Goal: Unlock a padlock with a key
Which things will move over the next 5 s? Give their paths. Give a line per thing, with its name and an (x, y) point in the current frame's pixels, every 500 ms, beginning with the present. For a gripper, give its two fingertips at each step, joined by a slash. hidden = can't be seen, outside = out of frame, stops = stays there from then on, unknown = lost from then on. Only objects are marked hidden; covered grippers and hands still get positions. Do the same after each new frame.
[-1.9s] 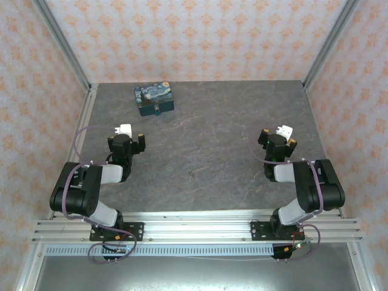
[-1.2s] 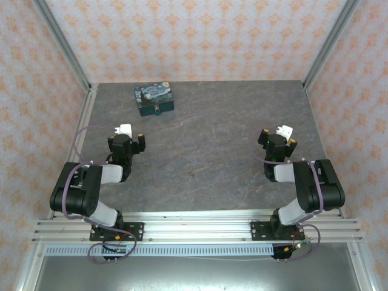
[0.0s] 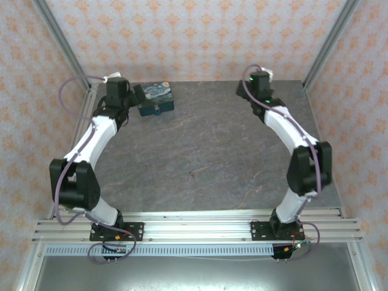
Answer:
Starry Night tin box: (155, 99) (155, 99) (160, 100) (177, 109) (210, 127) stops
small teal padlock: (158, 112) (158, 112) (163, 114) (178, 123) (210, 142) stops
robot's left gripper: (116, 96)/(137, 90) (125, 91)/(142, 83) (135, 92)/(148, 84) (158, 101)/(169, 97) (190, 116)/(202, 113) (183, 116)/(197, 113) (162, 119)/(177, 117) (164, 164)/(174, 162) (189, 169)/(197, 169) (188, 170)/(194, 170) (190, 173)/(194, 173)
robot's right gripper: (241, 88)/(260, 89) (197, 94)/(213, 94) (197, 103)/(213, 102) (204, 120)/(220, 121) (222, 127)/(238, 130) (220, 131)/(233, 134) (221, 129)/(235, 133) (215, 151)/(229, 153) (220, 153)/(235, 154) stops

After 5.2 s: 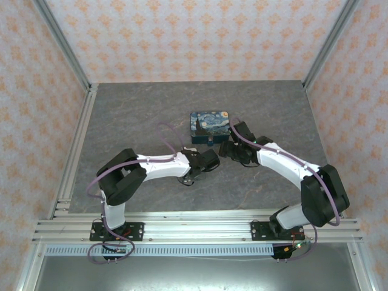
robot's left gripper: (190, 174)/(194, 173) (188, 172)/(188, 172) (186, 169)/(186, 169) (193, 164)/(193, 164) (191, 154)/(191, 154) (192, 157)/(192, 157) (192, 162)/(192, 162) stops
robot's right gripper: (221, 155)/(236, 155) (221, 155)/(236, 155) (220, 156)/(234, 159) (215, 159)/(225, 163) (212, 155)/(220, 152) (203, 165)/(208, 157) (196, 170)/(199, 161) (193, 167)/(196, 159) stops

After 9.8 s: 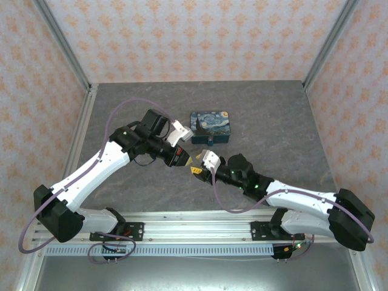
small metal keys on a ring: (193, 162) (193, 162) (193, 162) (192, 160) (189, 158) (187, 158) (184, 158) (183, 159) (183, 159) (182, 153) (184, 141)
robot's left gripper: (190, 161)/(190, 161) (191, 161)/(191, 161) (191, 161)/(191, 161) (184, 159)/(191, 164) (173, 153)/(180, 153) (175, 158)/(180, 154) (177, 159)/(180, 153) (180, 155)/(183, 150) (182, 154)/(182, 154) (177, 150)/(177, 150) (182, 142)/(182, 142)
robot's right gripper: (191, 170)/(195, 160) (192, 166)/(194, 159) (193, 163)/(193, 162) (193, 163)/(193, 162) (189, 160)/(189, 159) (187, 158)/(188, 158) (185, 156)/(185, 156) (184, 156)/(184, 156) (184, 157)/(184, 156) (186, 157)/(189, 149) (204, 126)/(212, 123)

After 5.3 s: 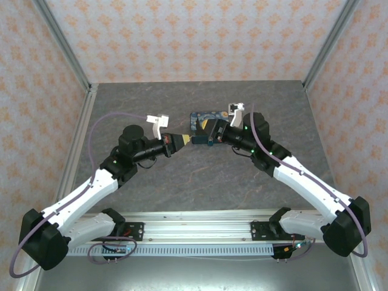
robot's left gripper: (188, 137)/(188, 137) (189, 134)/(189, 134) (189, 133)/(189, 133) (181, 134)/(188, 137) (171, 139)/(181, 146) (191, 141)/(194, 144) (190, 140)/(192, 142) (189, 138)/(191, 140) (187, 135)/(190, 138) (189, 133)/(191, 135) (190, 133)/(191, 135)
robot's right gripper: (202, 126)/(207, 126) (195, 130)/(199, 129) (191, 132)/(191, 132) (192, 134)/(193, 134) (196, 141)/(196, 140) (190, 136)/(190, 136) (190, 134)/(190, 134) (190, 133)/(190, 132) (190, 131)/(190, 131) stops

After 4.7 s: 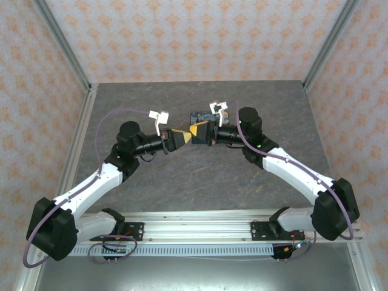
Starry Night tin box: (210, 127) (210, 127) (210, 127) (210, 127) (210, 127) (210, 127) (210, 127) (209, 132) (207, 137) stops
small teal padlock: hidden (210, 142) (210, 142) (210, 142) (210, 142) (210, 142) (210, 142) (209, 147) (206, 153) (206, 154) hidden
small metal keys on a ring: (192, 135) (193, 134) (193, 136) (193, 137) (191, 140) (182, 142) hidden hidden hidden hidden hidden
robot's left gripper: (189, 133)/(191, 135) (190, 134)/(192, 135) (190, 134)/(192, 135) (190, 134)/(192, 135) (190, 135)/(190, 135) (178, 135)/(178, 135) (183, 124)/(183, 124) (187, 130)/(187, 130) (182, 138)/(182, 138) (169, 151)/(169, 151) (168, 161)/(168, 161)
robot's right gripper: (191, 131)/(191, 130) (192, 128)/(192, 128) (191, 128)/(192, 128) (191, 128)/(191, 128) (190, 129)/(192, 127) (216, 114)/(230, 112) (224, 124)/(236, 125) (219, 130)/(228, 131) (220, 138)/(232, 139) (216, 160)/(227, 159) (199, 157)/(209, 155)

